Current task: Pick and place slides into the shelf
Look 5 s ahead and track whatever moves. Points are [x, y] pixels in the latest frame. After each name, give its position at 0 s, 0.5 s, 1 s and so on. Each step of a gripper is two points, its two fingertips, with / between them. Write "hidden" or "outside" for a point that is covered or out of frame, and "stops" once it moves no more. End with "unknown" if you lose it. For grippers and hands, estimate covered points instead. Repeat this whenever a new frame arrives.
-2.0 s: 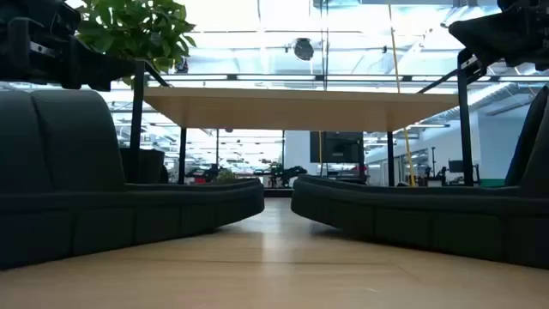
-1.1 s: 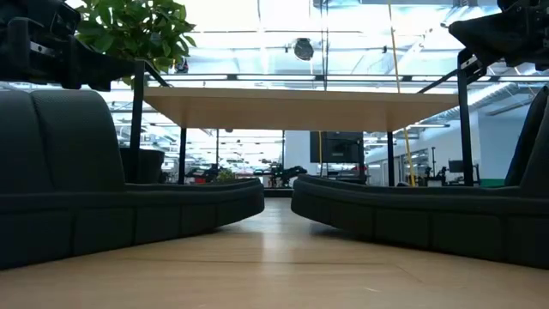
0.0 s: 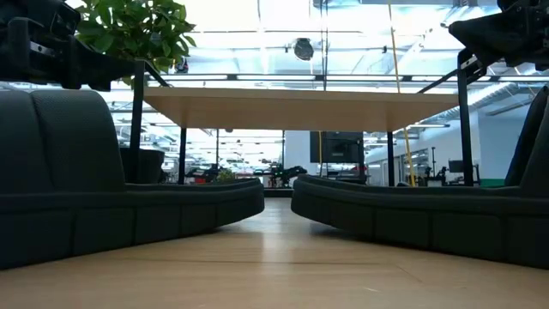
robot's left gripper: [135, 70]/[135, 70] [135, 70]/[135, 70] [135, 70]/[135, 70] [135, 70]/[135, 70] [135, 70]/[135, 70] [136, 60]/[135, 60] [133, 32]/[132, 32] outside outside stops
robot's right gripper: [453, 25]/[453, 25] [453, 25]/[453, 25] [453, 25]/[453, 25] [453, 25]/[453, 25] [453, 25]/[453, 25] [454, 21]/[454, 21] outside outside outside outside outside

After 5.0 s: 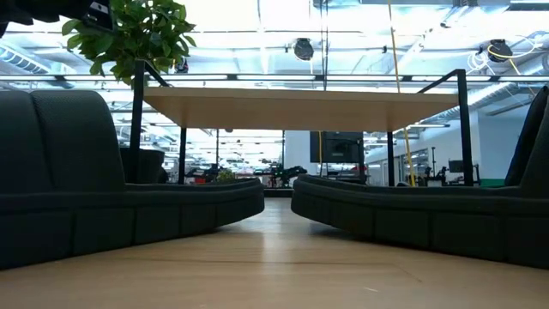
robot's right gripper: outside outside outside [501, 21]/[501, 21] outside outside outside outside outside outside outside

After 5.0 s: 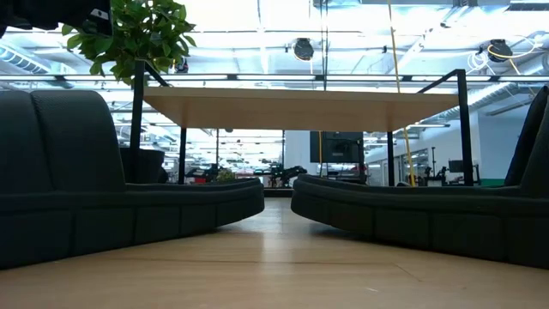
black slide sandal: hidden hidden hidden hidden [508, 174] [480, 61] [344, 12] [329, 17] [358, 36] [395, 57] [397, 58]
robot's right gripper: outside outside outside outside outside outside outside outside [359, 16]/[359, 16] [381, 49]/[381, 49] [380, 63]/[380, 62]

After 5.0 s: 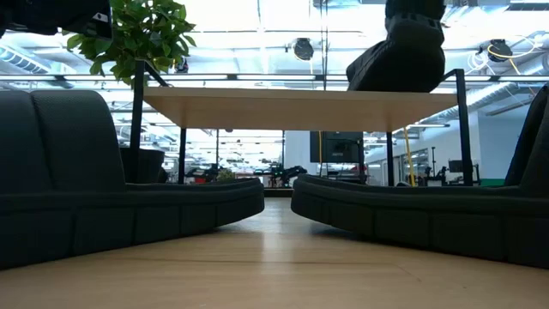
black slide sandal: [397, 58] [394, 74] [390, 78] [390, 78] [392, 72] stops
robot's right gripper: [380, 63]/[380, 62] [373, 79]/[373, 79] [372, 88]/[373, 85] [373, 85]/[375, 77] [380, 49]/[380, 47] [378, 1]/[374, 5] outside outside outside outside outside

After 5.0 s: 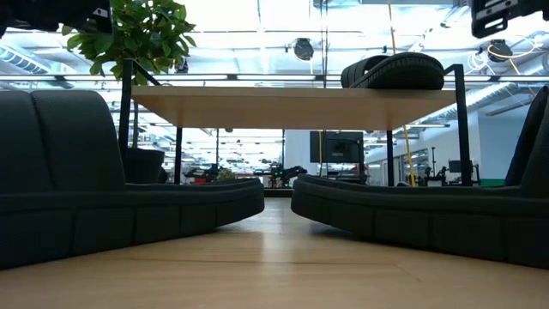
robot's left gripper: outside outside outside outside outside outside [92, 43]/[92, 43] [74, 81]/[74, 81] [59, 96]/[59, 96] [33, 131]/[31, 129] [36, 124]/[36, 124]

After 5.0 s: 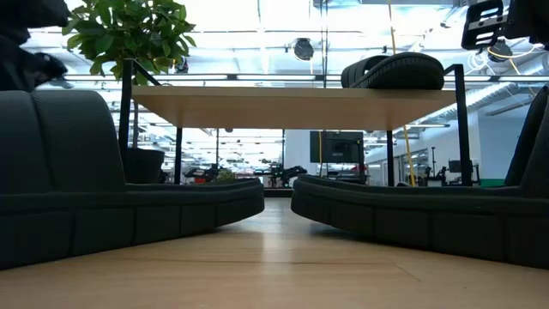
robot's left gripper: [36, 124]/[36, 124] outside outside outside [2, 133]/outside [1, 131]/outside [7, 142]/outside [23, 159]/outside [24, 171]/outside [5, 178]/[2, 180] outside

